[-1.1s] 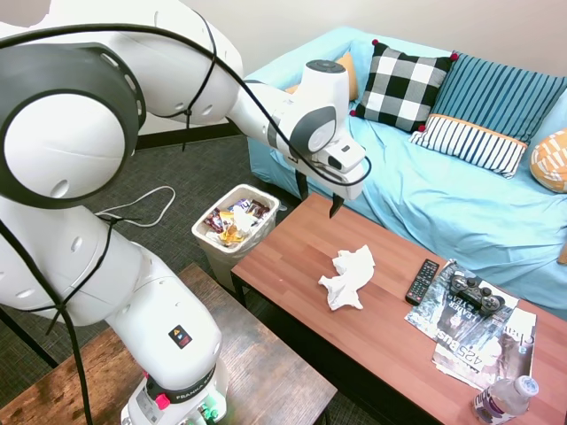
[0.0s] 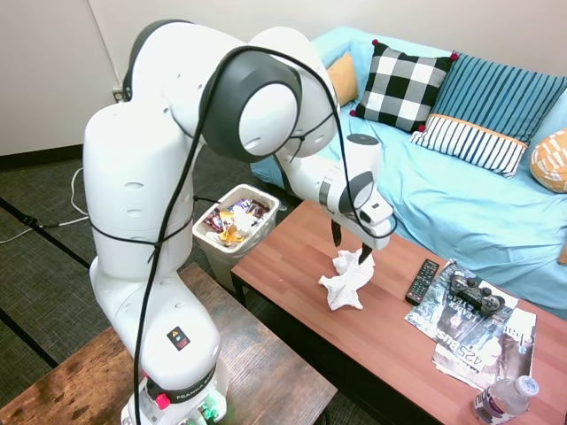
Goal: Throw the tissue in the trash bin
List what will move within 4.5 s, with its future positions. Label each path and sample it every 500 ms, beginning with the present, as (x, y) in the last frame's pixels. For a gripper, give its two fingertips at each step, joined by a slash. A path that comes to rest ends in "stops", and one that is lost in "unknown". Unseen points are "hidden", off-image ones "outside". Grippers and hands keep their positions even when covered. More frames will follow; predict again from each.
crumpled white tissue: (347, 278) (347, 278) (347, 278) (347, 279) (342, 273) (333, 257) (324, 240) (294, 223) (250, 204) (227, 194)
robot gripper: (338, 246)/(360, 263) (338, 261)/(359, 279) (338, 271)/(357, 290) (338, 275)/(356, 291) (336, 269)/(350, 282) (328, 253)/(338, 262) (320, 237)/(326, 241) (290, 219)/(294, 222) (245, 200)/(250, 203) (221, 190)/(226, 193)

